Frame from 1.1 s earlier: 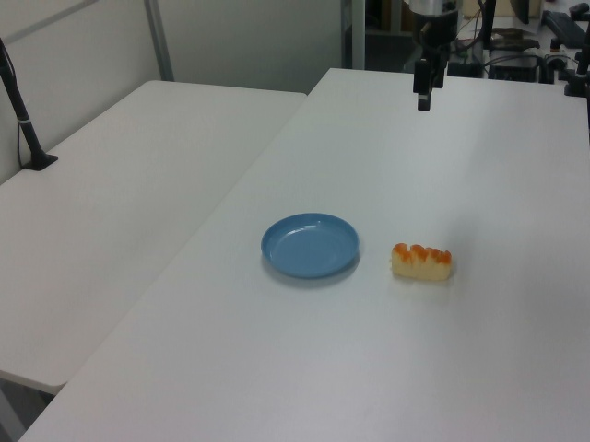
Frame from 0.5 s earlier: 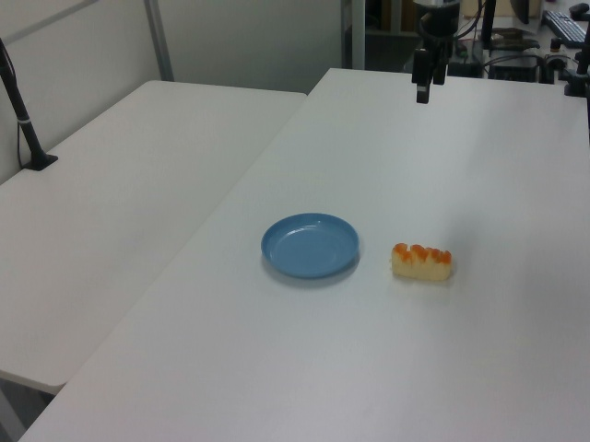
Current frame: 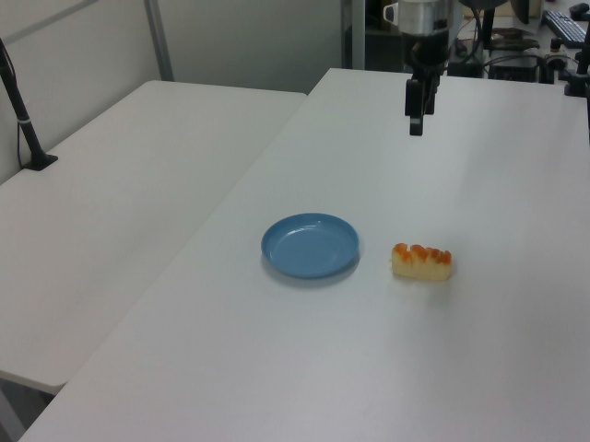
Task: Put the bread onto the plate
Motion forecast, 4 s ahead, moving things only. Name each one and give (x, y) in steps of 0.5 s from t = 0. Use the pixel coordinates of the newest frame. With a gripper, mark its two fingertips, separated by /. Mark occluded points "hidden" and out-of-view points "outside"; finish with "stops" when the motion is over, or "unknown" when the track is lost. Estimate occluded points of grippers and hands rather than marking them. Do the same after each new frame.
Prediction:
bread roll: (421, 262) (421, 262) (421, 262) (413, 250) (405, 203) (347, 185) (314, 214) (308, 233) (308, 233)
gripper: (429, 116)/(417, 135) (427, 171)/(420, 196) (428, 248)/(426, 278) (417, 259)/(416, 270) (414, 204)/(411, 214) (349, 184)/(343, 193) (321, 220)/(309, 236) (325, 212)/(306, 236) (400, 110)/(381, 130)

